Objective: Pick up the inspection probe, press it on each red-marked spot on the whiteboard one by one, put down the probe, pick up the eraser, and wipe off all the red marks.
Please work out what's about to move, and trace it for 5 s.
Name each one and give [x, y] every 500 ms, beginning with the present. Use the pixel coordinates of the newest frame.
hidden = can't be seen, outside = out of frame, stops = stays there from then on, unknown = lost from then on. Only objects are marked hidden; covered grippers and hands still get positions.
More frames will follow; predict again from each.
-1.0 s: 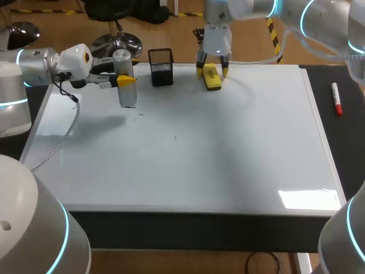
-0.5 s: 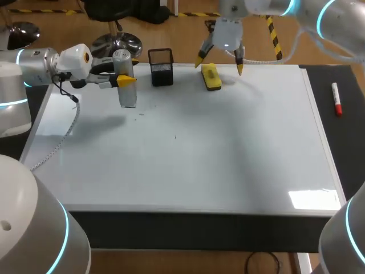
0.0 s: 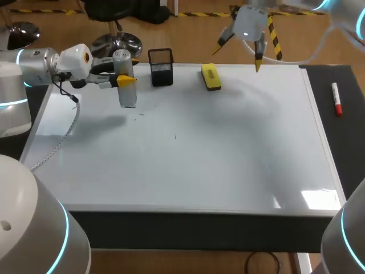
silver cylindrical probe: [125, 78] [125, 78] [125, 78] [125, 78] [125, 78] [125, 78] [128, 71] [135, 52] [145, 36] [157, 30] [159, 33]
robot's left gripper: [132, 69] [132, 69] [132, 69] [132, 69] [132, 69] [132, 69] [134, 66] [143, 43] [153, 27] [165, 21] [167, 20]
robot's right gripper: [236, 63] [250, 53] [259, 48] [265, 49] stops

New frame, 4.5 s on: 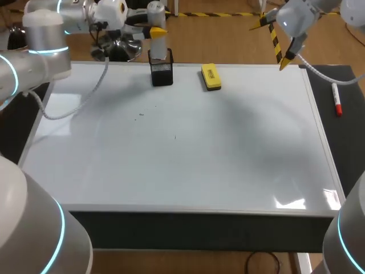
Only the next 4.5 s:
silver cylindrical probe: [157, 30] [159, 33] [161, 35] [162, 40] [162, 48] [163, 55] stops
robot's left gripper: [165, 21] [167, 20] [167, 24] [170, 32] [169, 42] [170, 46] [170, 44] [161, 31] [143, 30] [125, 44]

